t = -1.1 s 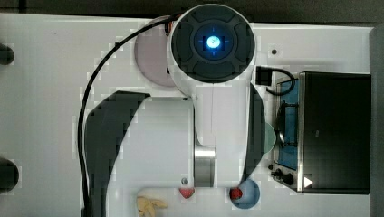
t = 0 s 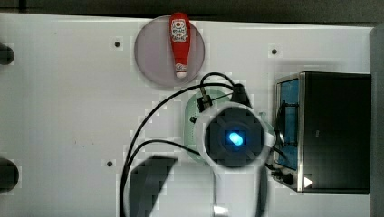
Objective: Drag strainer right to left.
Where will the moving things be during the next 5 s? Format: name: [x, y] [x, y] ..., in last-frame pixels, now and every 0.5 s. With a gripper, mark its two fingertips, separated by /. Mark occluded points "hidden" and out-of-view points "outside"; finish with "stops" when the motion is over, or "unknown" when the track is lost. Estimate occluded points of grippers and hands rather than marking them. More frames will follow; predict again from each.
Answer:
green oval strainer: [209, 126] [209, 126] [209, 126] [200, 127] [183, 129] [158, 124] [135, 122] [118, 127] [101, 122] [87, 122] [77, 123]
gripper: [216, 144]/[204, 111] [200, 152]/[196, 126] [195, 151]/[192, 126] [185, 145]/[183, 121] [169, 149]/[167, 125] [141, 142]/[138, 118] [123, 142]/[119, 118] [104, 145]/[103, 122] [79, 136]/[80, 112] [66, 139]/[67, 115] [66, 145]/[65, 121]

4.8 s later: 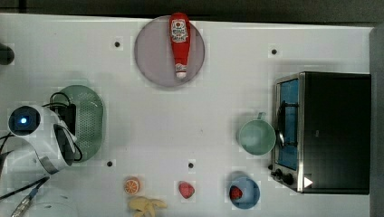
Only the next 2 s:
gripper: [64, 142]/[65, 117] [80, 149]/[75, 124] [138, 111]/[114, 78] [316, 139]/[297, 94] [286, 136]/[264, 98]

